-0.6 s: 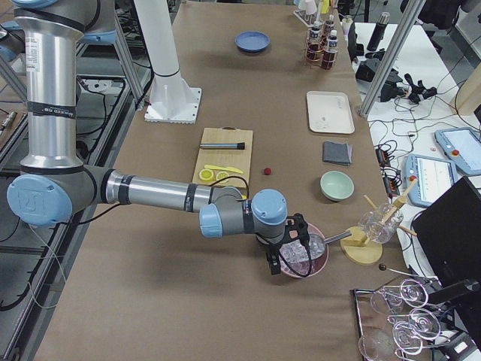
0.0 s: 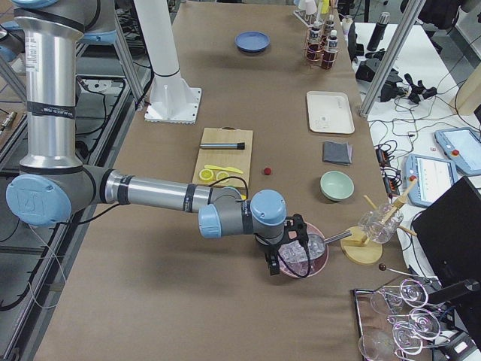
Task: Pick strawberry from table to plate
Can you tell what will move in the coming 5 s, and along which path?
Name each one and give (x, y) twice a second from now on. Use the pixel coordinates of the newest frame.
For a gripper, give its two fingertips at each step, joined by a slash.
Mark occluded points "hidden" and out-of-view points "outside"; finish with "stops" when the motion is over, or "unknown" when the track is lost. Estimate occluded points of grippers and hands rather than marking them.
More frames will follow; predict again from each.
blue plate: (253, 41) (253, 41) (253, 41) (253, 41) (253, 41) (253, 41) (252, 42) (252, 44) (252, 64) (252, 84) (252, 104)
right gripper: (275, 275)/(275, 272) (274, 274)/(274, 271) (273, 273)/(273, 270) (273, 272)/(273, 269) (272, 271)/(272, 268) (272, 270)/(272, 267) (274, 269)/(274, 266) (276, 263)/(276, 260) (277, 241)/(277, 238) (278, 219)/(278, 216) (280, 196)/(280, 194)
left gripper: outside outside (262, 9)/(262, 8) (261, 14)/(261, 12) (259, 23)/(259, 21) (257, 31)/(257, 29) (255, 36)/(255, 34) (254, 39)/(254, 38) (253, 57)/(253, 55) (252, 74)/(252, 73) (251, 92)/(251, 90)

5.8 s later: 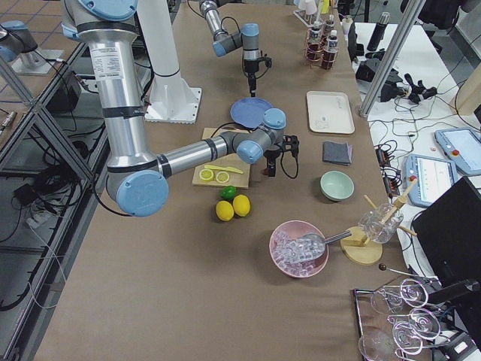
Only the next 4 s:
red strawberry: (268, 171) hidden hidden hidden hidden hidden hidden hidden (249, 114)
right gripper: (271, 177)/(271, 171) (270, 178)/(270, 172) (272, 166)/(274, 162) (269, 152)/(272, 150) (262, 137)/(265, 136) (255, 122)/(259, 122) (259, 126)/(262, 125) (277, 154)/(278, 152) (291, 175)/(291, 172)
left gripper: (253, 98)/(253, 95) (255, 93)/(255, 91) (259, 89)/(259, 86) (263, 80)/(263, 78) (268, 67)/(268, 65) (273, 54)/(273, 52) (276, 40)/(276, 38) (277, 24)/(277, 22) (277, 11)/(277, 10)

